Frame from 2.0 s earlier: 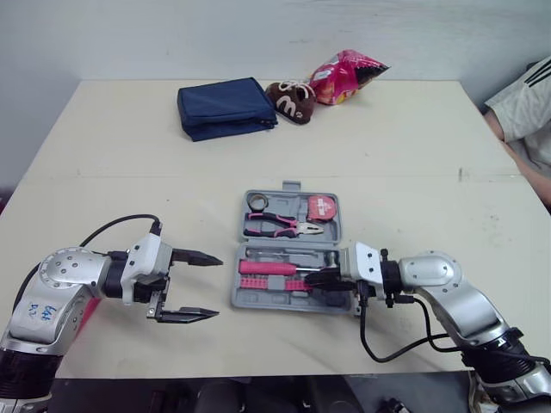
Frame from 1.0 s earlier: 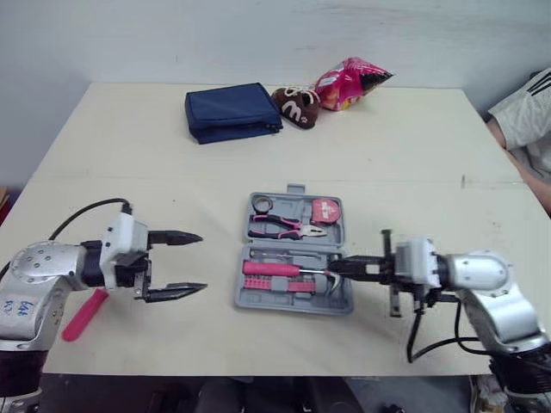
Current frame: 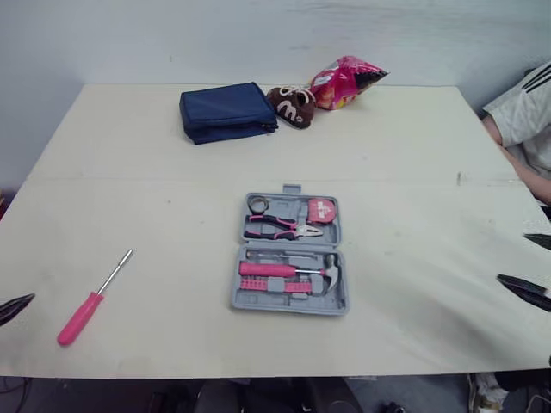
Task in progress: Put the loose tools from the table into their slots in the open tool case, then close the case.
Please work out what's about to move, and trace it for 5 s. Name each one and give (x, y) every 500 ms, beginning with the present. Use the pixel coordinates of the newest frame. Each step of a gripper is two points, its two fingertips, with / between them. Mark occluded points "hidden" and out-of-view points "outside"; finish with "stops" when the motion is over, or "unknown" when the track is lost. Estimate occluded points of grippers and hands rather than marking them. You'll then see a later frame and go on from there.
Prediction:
pink-handled screwdriver: (96, 299) (96, 299) (99, 297) (125, 274) (228, 274) (296, 288) (300, 300) stops
grey tool case: (293, 253) (293, 253) (293, 253) (302, 254) stops
left gripper: (0, 277)/(35, 294) (53, 289)/(87, 309) (80, 294)/(104, 309) (115, 276)/(127, 288) (216, 270)/(217, 286) (274, 283)/(277, 293) (284, 295)/(286, 306) (286, 292)/(288, 302) (289, 291)/(291, 301) (293, 292)/(294, 300) (297, 293)/(298, 299)
right gripper: (523, 235)/(497, 276) (408, 229)/(393, 291) (380, 239)/(371, 307) (381, 239)/(370, 302) (395, 252)/(385, 309) (401, 263)/(388, 319) (406, 265)/(389, 321) (406, 269)/(390, 325) (407, 269)/(391, 325) (407, 267)/(390, 322) (408, 264)/(390, 320)

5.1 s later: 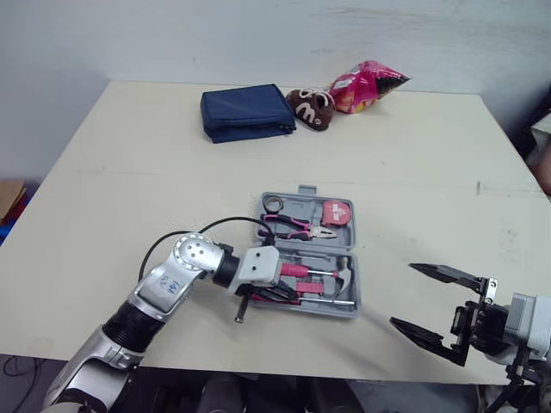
pink-handled screwdriver: (299, 299) (299, 299) (299, 299) (299, 299) (299, 299) (299, 306) (295, 322) (289, 327) stops
grey tool case: (304, 255) (304, 255) (304, 255) (304, 255) (304, 255) (302, 260) (298, 272) (295, 276) stops
left gripper: (298, 293)/(299, 299) (295, 296)/(295, 301) (284, 278)/(284, 282) (228, 238)/(228, 242) (250, 242)/(250, 245) (259, 247)/(257, 251) (253, 260)/(251, 264) (239, 255)/(241, 264) (229, 242)/(240, 257) (229, 227)/(252, 247) (232, 223)/(257, 239)
right gripper: (408, 264)/(390, 319) (408, 262)/(389, 315) (409, 259)/(389, 307) (415, 243)/(390, 279) (375, 254)/(372, 261) (350, 252)/(350, 255) (342, 262)/(342, 266) (359, 270)/(357, 280) (376, 261)/(363, 274) (375, 243)/(350, 250) (364, 240)/(336, 245)

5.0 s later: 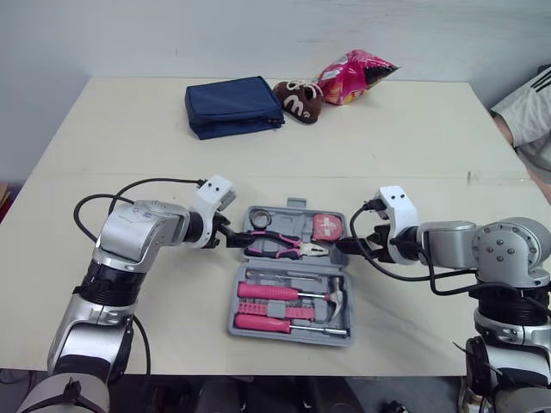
pink-handled screwdriver: (289, 327) (289, 327) (293, 304) hidden hidden hidden hidden hidden hidden hidden hidden
grey tool case: (295, 276) (295, 276) (299, 251) (303, 253) (306, 274) (308, 274) (308, 270) (300, 261) (300, 260) (297, 261) (294, 263)
left gripper: (232, 223)/(257, 238) (248, 232)/(254, 238) (250, 216)/(253, 219) (215, 221)/(220, 230) (156, 243)/(163, 262) (230, 224)/(231, 230) (262, 233)/(261, 237) (271, 249)/(269, 253) (304, 243)/(304, 247) (312, 244)/(312, 248) (314, 247)/(313, 251)
right gripper: (363, 240)/(335, 245) (348, 243)/(335, 248) (348, 224)/(343, 226) (378, 236)/(369, 246) (422, 268)/(405, 293) (369, 313)/(365, 321) (342, 305)/(341, 309) (341, 276)/(340, 279) (354, 280)/(353, 284) (346, 280)/(345, 283) (333, 277)/(332, 281)

